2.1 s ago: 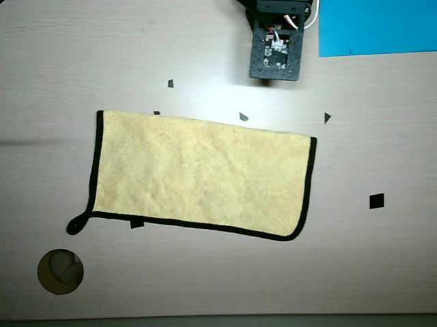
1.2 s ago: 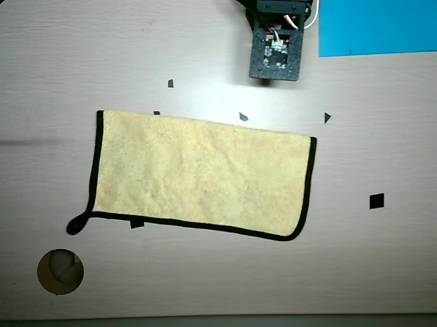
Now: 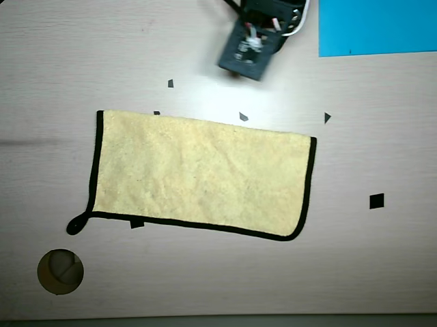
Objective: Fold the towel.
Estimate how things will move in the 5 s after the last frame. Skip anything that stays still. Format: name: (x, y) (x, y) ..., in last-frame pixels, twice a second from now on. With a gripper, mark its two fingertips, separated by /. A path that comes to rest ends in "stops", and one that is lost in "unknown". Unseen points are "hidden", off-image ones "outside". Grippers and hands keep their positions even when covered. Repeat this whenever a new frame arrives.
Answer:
yellow towel with black trim: (202, 174) (202, 174) (202, 174) (202, 174) (203, 175) (203, 178) (216, 181) (244, 187) (253, 186) (258, 184) (259, 183)
gripper: (257, 45)/(257, 45) (186, 68)/(183, 77) (158, 99)/(151, 113) (144, 121)/(136, 137) (138, 131)/(137, 132) (134, 146)/(134, 146) (168, 173)/(168, 173) (240, 188)/(240, 188) (264, 169)/(264, 169) (274, 154)/(282, 157) (278, 142)/(296, 155)

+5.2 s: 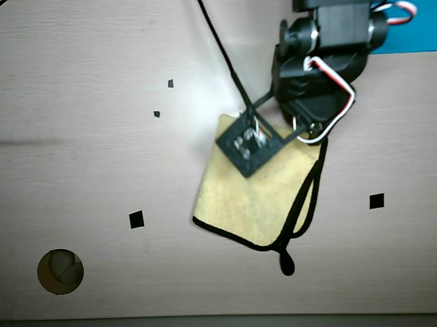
gripper: (290, 124)/(303, 140) (288, 115)/(292, 127) (302, 158)/(299, 171) (308, 151)/(301, 176) (300, 171)/(298, 176) (292, 169)/(292, 169) (294, 172)/(294, 173) (308, 163)/(308, 163) (313, 131)/(310, 148) (293, 146)/(292, 153) (299, 152)/(299, 152)

